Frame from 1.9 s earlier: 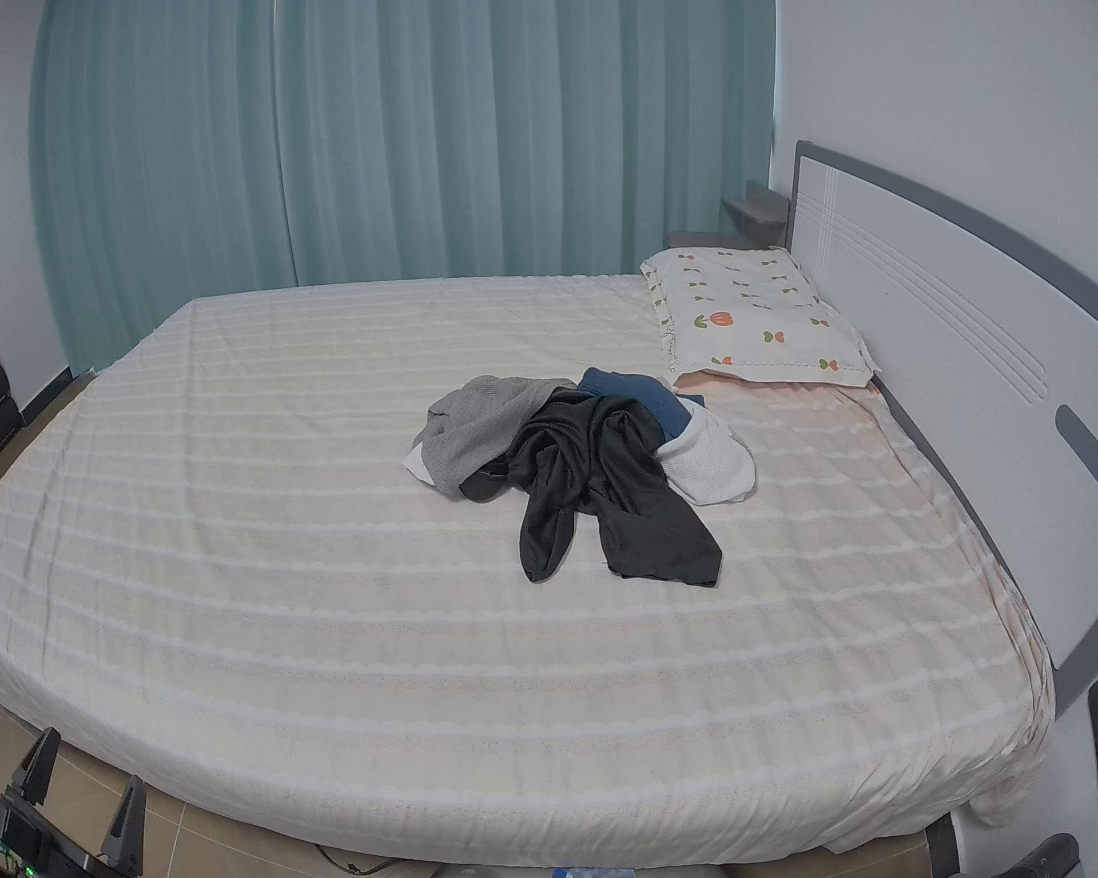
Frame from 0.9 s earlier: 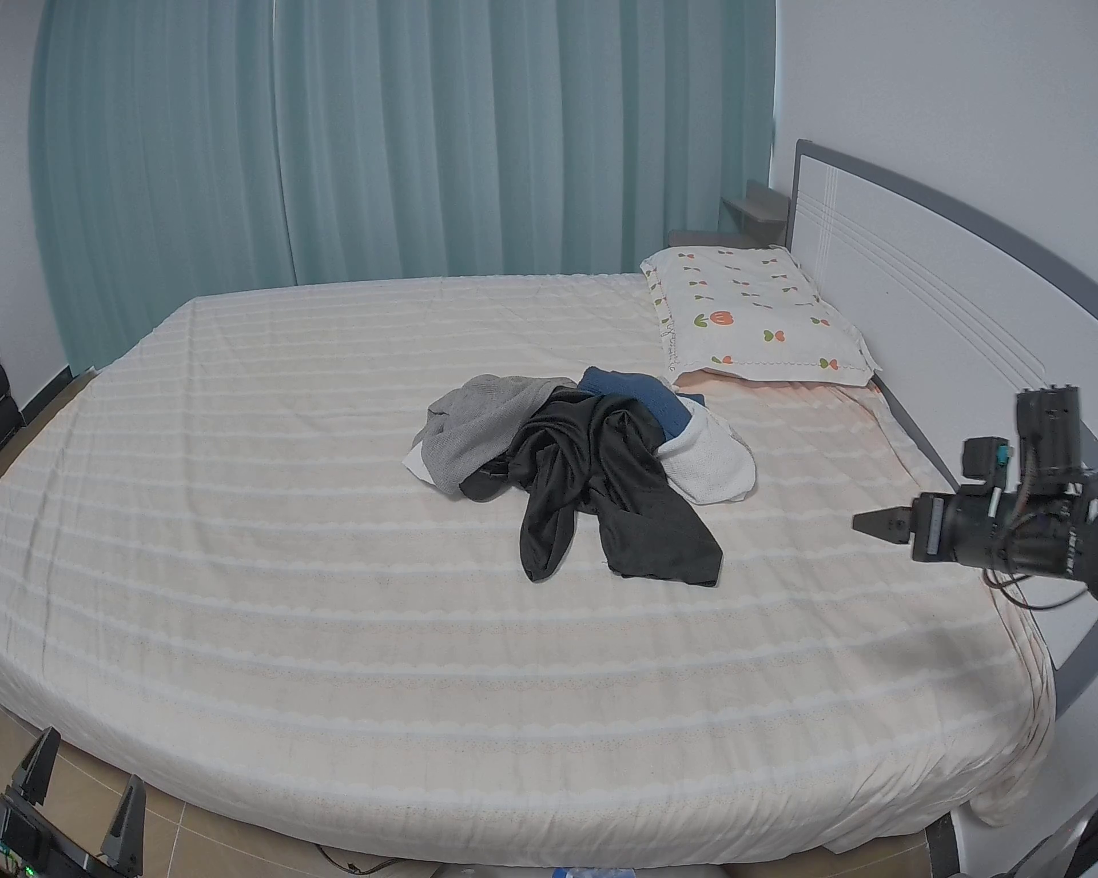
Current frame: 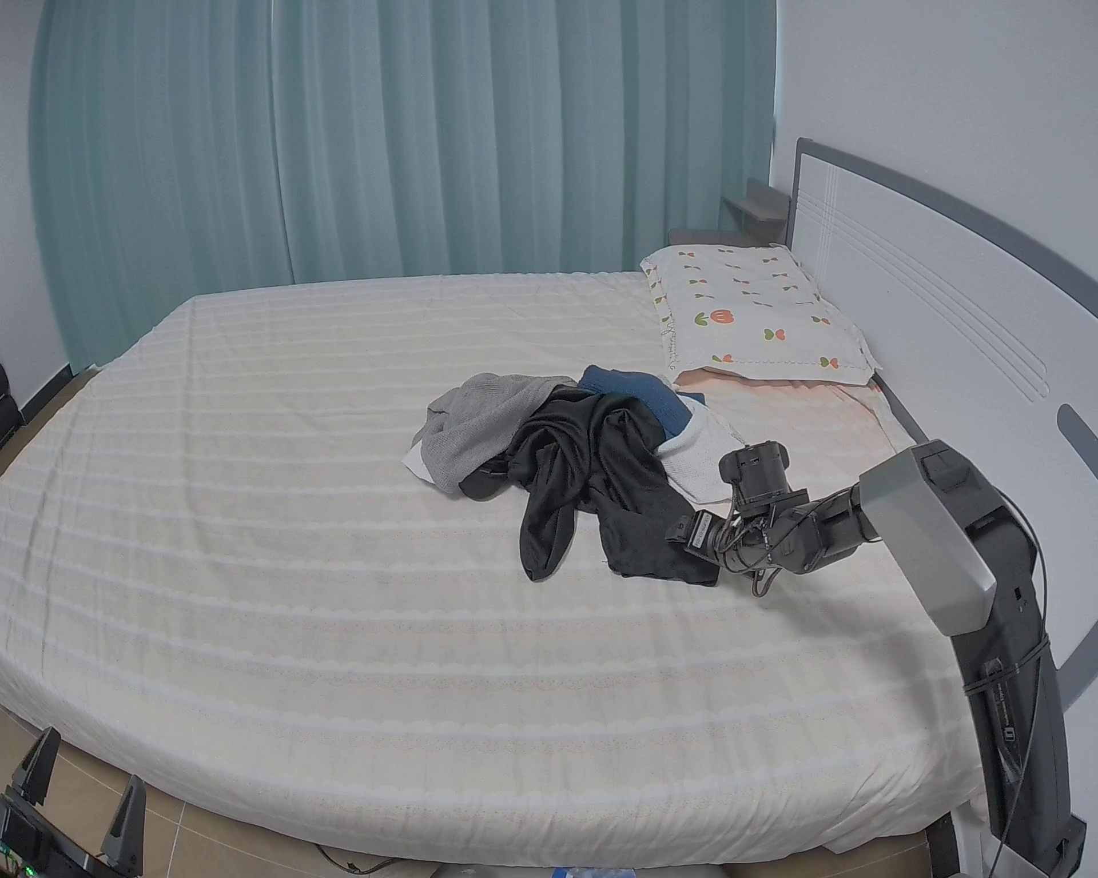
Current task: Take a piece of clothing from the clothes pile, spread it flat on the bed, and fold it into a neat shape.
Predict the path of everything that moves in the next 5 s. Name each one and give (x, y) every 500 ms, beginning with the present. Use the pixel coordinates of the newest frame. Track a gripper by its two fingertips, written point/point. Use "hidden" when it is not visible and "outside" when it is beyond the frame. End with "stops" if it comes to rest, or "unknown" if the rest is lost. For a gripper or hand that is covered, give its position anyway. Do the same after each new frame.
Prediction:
black T-shirt: (606, 482) (606, 482) (609, 485) (612, 489) (633, 502) (654, 515) (664, 511) (665, 483) (676, 454) (687, 439) (679, 445)
robot's left gripper: (58, 732)/(137, 779) (58, 732)/(137, 779) (58, 732)/(137, 779) (58, 732)/(137, 779) (57, 731)/(138, 780) (2, 671)/(62, 713) (96, 583)/(172, 622) (295, 587)/(383, 623) (473, 589)/(556, 617) (500, 577)/(578, 597) (533, 591)/(541, 592)
robot's right gripper: (672, 529)/(731, 556) (659, 525)/(715, 551) (680, 545)/(684, 547) (708, 540)/(712, 543) (753, 497)/(756, 500) (803, 436)/(805, 440) (786, 398)/(787, 403) (770, 338)/(772, 344) (777, 275)/(779, 281) (790, 253)/(792, 259) (793, 262)/(795, 268)

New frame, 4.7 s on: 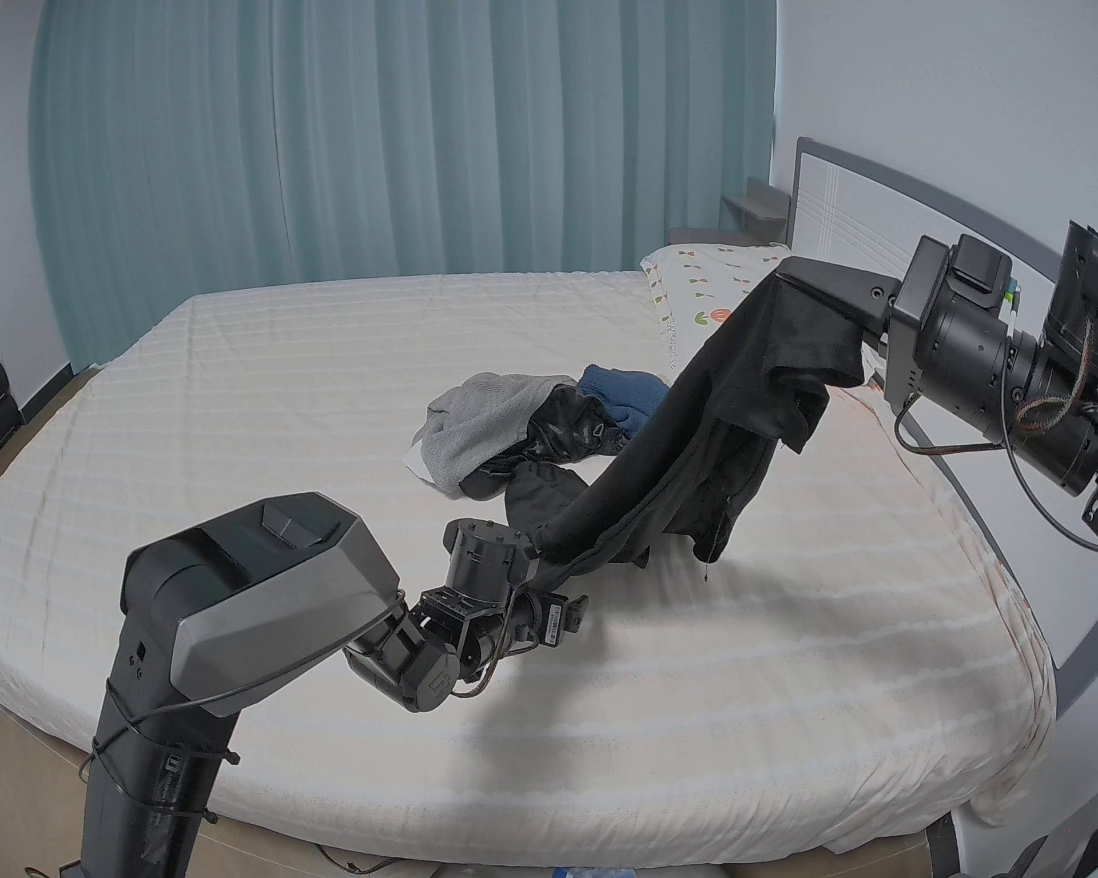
black T-shirt: (690, 437) (673, 449) (655, 462) (630, 486) (618, 566) (621, 579) (621, 564) (618, 555) (622, 557) (628, 562) (632, 567)
robot's left gripper: (503, 581)/(578, 599) (530, 591)/(534, 591) (495, 457)/(501, 455) (427, 398)/(432, 394) (421, 520)/(426, 516) (426, 571)/(430, 568) (428, 570)/(432, 566) (425, 555)/(429, 551) (418, 542)/(422, 538) (408, 529)/(413, 525) (403, 523)/(407, 518)
robot's right gripper: (792, 254)/(793, 260) (789, 274)/(790, 280) (777, 275)/(780, 280) (785, 285)/(788, 289) (790, 457)/(793, 460) (794, 477)/(797, 480) (794, 479)/(797, 482) (792, 481)/(796, 483) (798, 474)/(802, 477) (801, 468)/(804, 470) (806, 455)/(809, 458)

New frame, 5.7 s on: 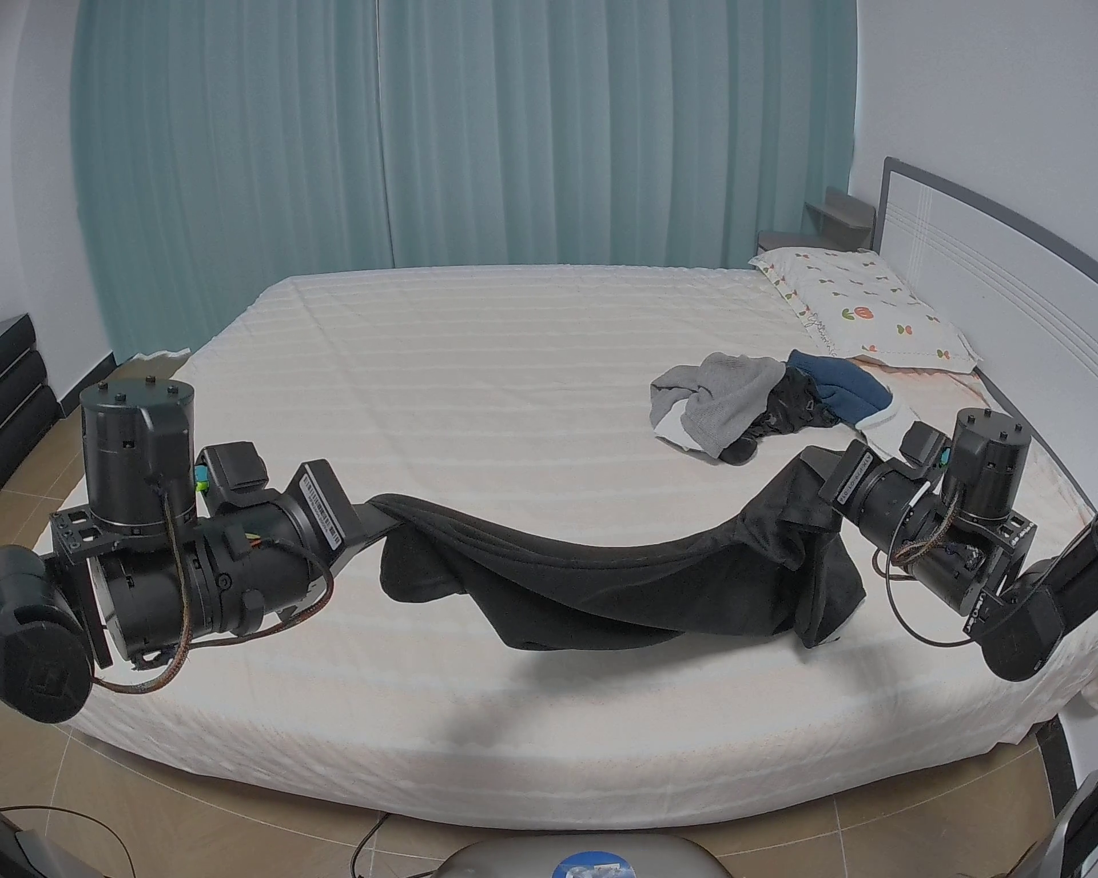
black T-shirt: (635, 576) (637, 581) (638, 586) (636, 584) (619, 559) (583, 442) (583, 440) (585, 474) (591, 540) (592, 617) (587, 645)
robot's left gripper: (400, 520)/(404, 515) (400, 520)/(404, 515) (400, 524)/(405, 519) (397, 520)/(401, 515) (349, 466)/(353, 461) (261, 300)/(264, 293) (298, 279)/(302, 274) (347, 331)/(351, 327) (383, 376)/(386, 372) (406, 448)/(409, 444) (393, 512)/(435, 461)
robot's right gripper: (811, 445)/(814, 448) (810, 446)/(814, 449) (807, 448)/(810, 451) (804, 445)/(808, 448) (862, 377)/(865, 380) (958, 142)/(961, 148) (901, 177)/(905, 181) (845, 246)/(848, 250) (810, 307)/(814, 310) (774, 404)/(777, 406) (741, 443)/(793, 476)

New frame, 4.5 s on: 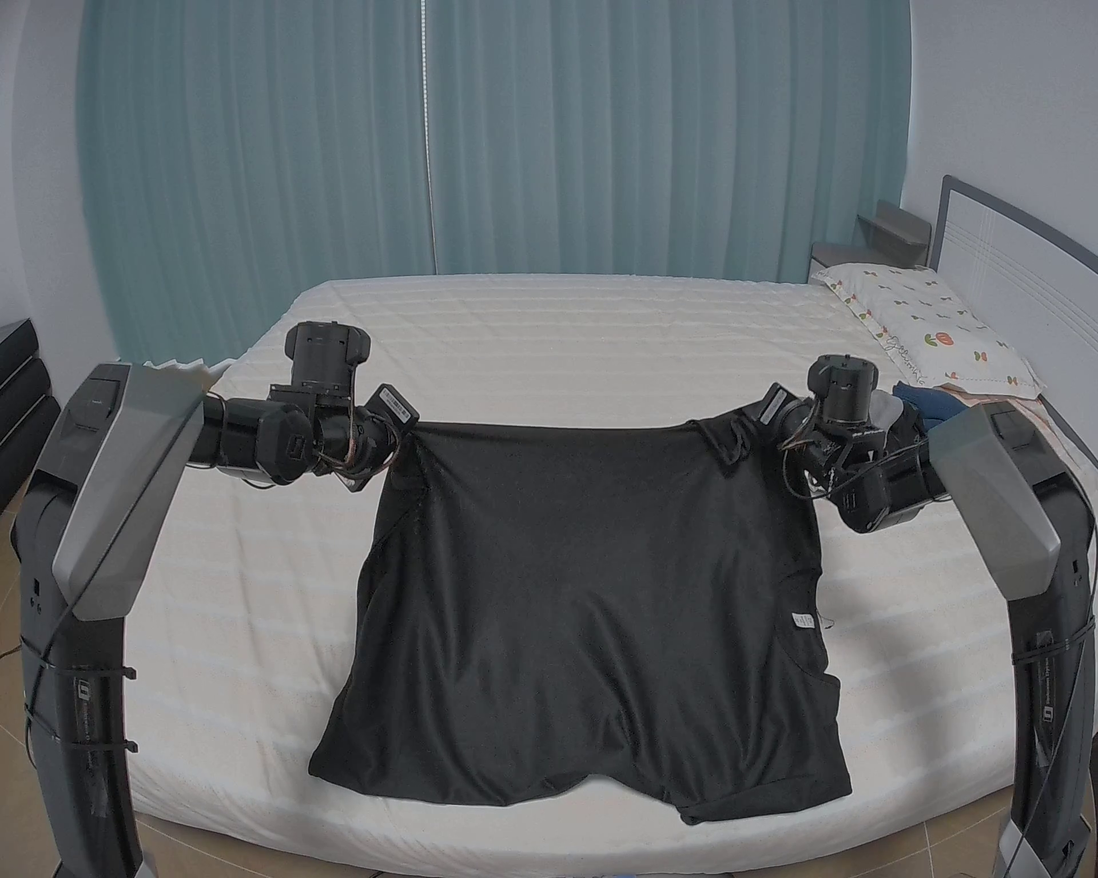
black T-shirt: (592, 617) (587, 645) (587, 650) (585, 643) (583, 609) (583, 578) (583, 578) (583, 578) (584, 576) (586, 573) (587, 568)
robot's left gripper: (406, 448)/(409, 444) (393, 512)/(435, 461) (367, 551)/(414, 489) (347, 644)/(394, 579) (344, 692)/(392, 627) (334, 695)/(381, 635) (344, 700)/(394, 645) (348, 684)/(389, 640) (348, 658)/(350, 655) (336, 636)/(338, 633) (324, 623)/(327, 620)
robot's right gripper: (774, 404)/(777, 406) (741, 443)/(793, 476) (774, 478)/(819, 522) (793, 550)/(832, 605) (803, 579)/(847, 628) (804, 589)/(851, 634) (811, 579)/(858, 624) (803, 598)/(851, 640) (791, 617)/(841, 656) (773, 613)/(822, 651) (792, 594)/(794, 596)

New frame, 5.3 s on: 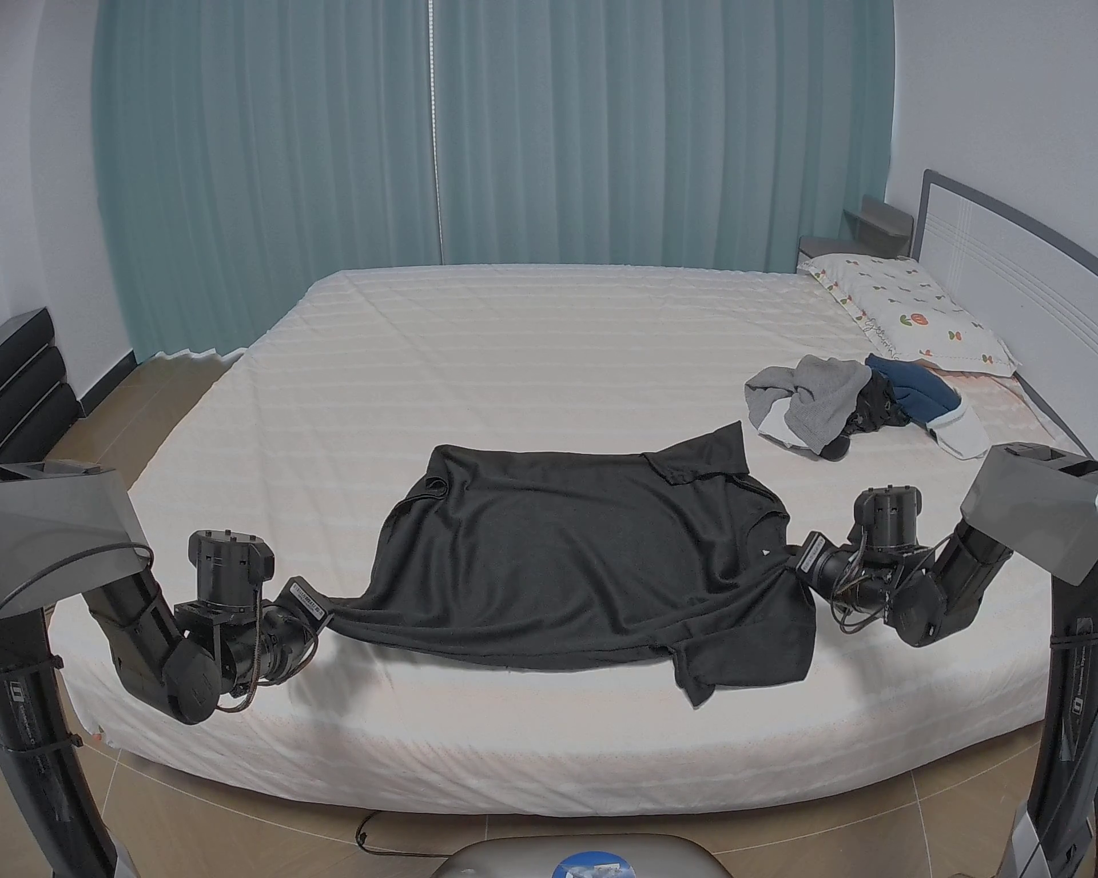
black T-shirt: (587, 562) (585, 547) (583, 544) (583, 545) (584, 546) (586, 548) (592, 564) (598, 583) (604, 602) (611, 605) (619, 608)
robot's left gripper: (323, 618)/(326, 615) (324, 613)/(326, 610) (325, 616)/(327, 612) (324, 619)/(327, 616) (325, 622)/(327, 619) (325, 625)/(327, 622) (325, 672)/(329, 670) (331, 704)/(335, 702) (307, 713)/(369, 684) (300, 689)/(366, 653) (305, 683)/(365, 638)
robot's right gripper: (794, 552)/(796, 554) (775, 502)/(777, 504) (758, 498)/(802, 529) (775, 558)/(821, 592) (734, 580)/(777, 616) (764, 608)/(767, 610) (828, 659)/(832, 661) (842, 712)/(846, 713) (808, 684)/(867, 701) (784, 629)/(841, 655) (790, 639)/(847, 665)

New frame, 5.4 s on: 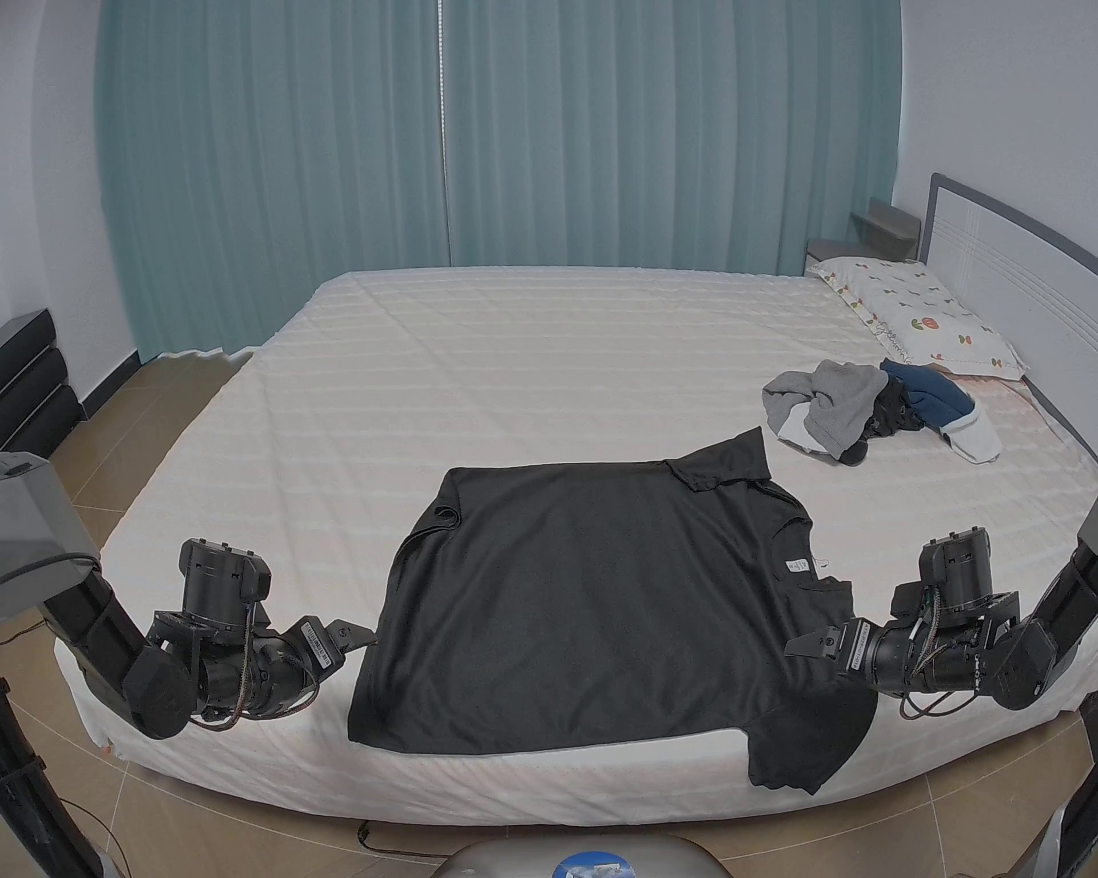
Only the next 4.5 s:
black T-shirt: (624, 610) (619, 628) (583, 628) (580, 651) (580, 664) stops
robot's left gripper: (311, 685)/(371, 639) (320, 685)/(378, 635) (321, 681)/(379, 631) (321, 665)/(376, 613) (335, 595)/(388, 538) (367, 553)/(415, 501) (380, 567)/(427, 519) (378, 567)/(424, 521) (386, 537)/(389, 534) (349, 494)/(351, 492)
robot's right gripper: (791, 640)/(848, 665) (791, 639)/(848, 665) (789, 640)/(847, 666) (788, 645)/(846, 670) (788, 646)/(845, 671) (784, 656)/(842, 680) (774, 663)/(833, 684) stops

